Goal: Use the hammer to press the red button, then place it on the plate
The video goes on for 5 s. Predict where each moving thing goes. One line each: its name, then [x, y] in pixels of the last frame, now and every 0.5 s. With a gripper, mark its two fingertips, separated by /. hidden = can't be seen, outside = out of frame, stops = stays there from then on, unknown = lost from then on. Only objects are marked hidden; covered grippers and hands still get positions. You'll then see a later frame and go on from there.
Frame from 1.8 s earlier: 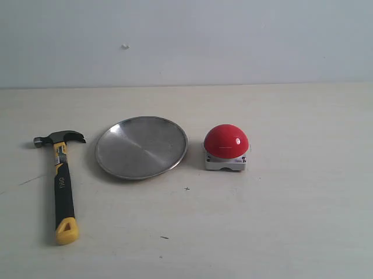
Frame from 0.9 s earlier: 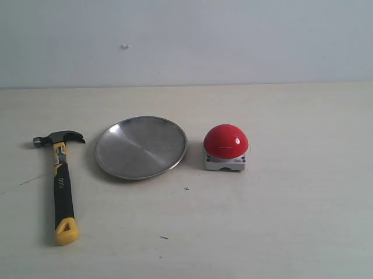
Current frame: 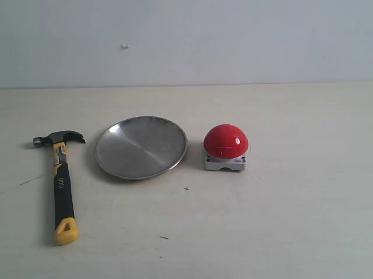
robot's left gripper: outside outside outside/[29, 168] [12, 173]/[43, 155] [38, 171]/[61, 161] [56, 168]/[57, 168] [75, 142]/[76, 142] [60, 153]/[88, 145] [45, 152]/[75, 145] [49, 160]/[77, 153] [49, 158]/[76, 150]

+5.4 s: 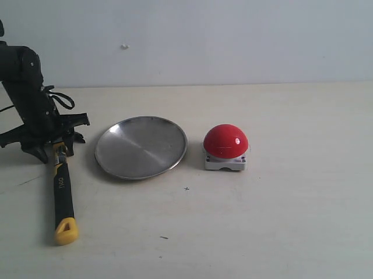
black and yellow claw hammer: [62, 186] [54, 189] [54, 189] [53, 190] [49, 191] [42, 195] [36, 200] [35, 202] [47, 192] [61, 180] [79, 171]
robot's left gripper: [48, 162]/[75, 155] [49, 162]/[64, 157] [49, 162]/[64, 158] [46, 162]/[73, 155] [47, 162]/[63, 158] [43, 167]/[59, 165] [39, 159]/[56, 157] [41, 163]/[58, 161] [58, 155]/[72, 150] [60, 130]/[72, 123] [70, 137]/[80, 129]

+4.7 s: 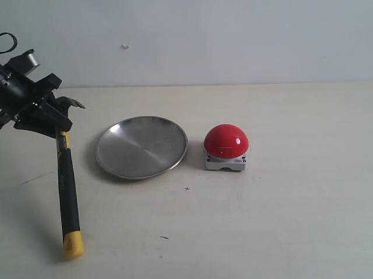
black and yellow claw hammer: [66, 176] [87, 169] [108, 158] [131, 161] [149, 160] [156, 159] stops
robot's left gripper: [61, 135]/[72, 128] [77, 130]/[86, 122] [91, 120]/[97, 111] [111, 125]/[116, 114] [135, 122]/[139, 111] stops
robot's right gripper: outside outside outside outside outside outside outside [268, 145]/[273, 145] [184, 171]/[205, 161] [159, 189]/[186, 174] [160, 207]/[186, 193]

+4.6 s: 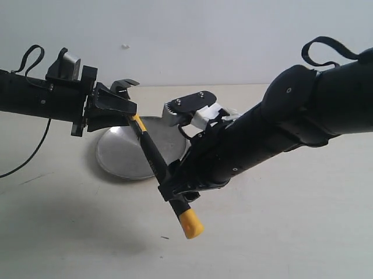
black and yellow claw hammer: [157, 158] [158, 159] [159, 159] [160, 160] [160, 149] [168, 138] [207, 128] [246, 118] [290, 133] [310, 132] [319, 122]
robot's left gripper: [135, 119]/[140, 109] [135, 119]/[140, 109] [135, 119]/[140, 109] [135, 122]/[139, 112] [132, 126]/[141, 108] [131, 132]/[141, 110] [120, 135]/[129, 116] [100, 107]/[100, 106] outside outside outside
robot's right gripper: [160, 191]/[187, 176] [158, 205]/[184, 191] [152, 200]/[171, 191] [155, 201]/[166, 196] [153, 187]/[165, 181] [156, 164]/[168, 159] [186, 153]/[197, 150] [233, 136]/[247, 131] [270, 165]/[284, 158] [300, 162]/[315, 157] [310, 149]/[326, 144]

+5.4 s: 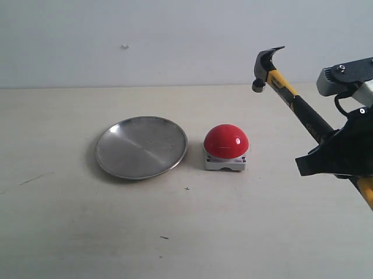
black and yellow claw hammer: [320, 130] [321, 127] [316, 121] [294, 132] [295, 137] [292, 128] [289, 129] [244, 95] [213, 79] [220, 83] [212, 57]
robot's right gripper: [309, 159]/[325, 155] [311, 162]/[327, 157] [307, 150]/[321, 149] [286, 168]/[299, 165] [284, 176]/[298, 171] [284, 170]/[298, 165] [280, 104]/[295, 100] [249, 148]/[262, 145] [190, 113]/[201, 114] [206, 112]/[219, 112] [201, 90]/[216, 91]

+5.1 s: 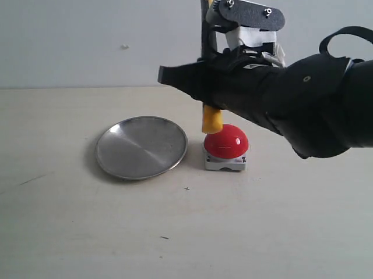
black and yellow claw hammer: [210, 52] [161, 106] [131, 127] [130, 143] [132, 146] [134, 148] [137, 147] [138, 147] [137, 148] [139, 148] [140, 148]
robot's right gripper: [192, 75]/[207, 78] [141, 123]/[152, 129] [110, 141]/[121, 147] [110, 153]/[120, 160] [113, 159]/[123, 165] [116, 160]/[126, 166] [117, 161]/[127, 167] [121, 160]/[131, 165] [120, 161]/[130, 166] [115, 158]/[131, 165] [125, 156]/[141, 162]

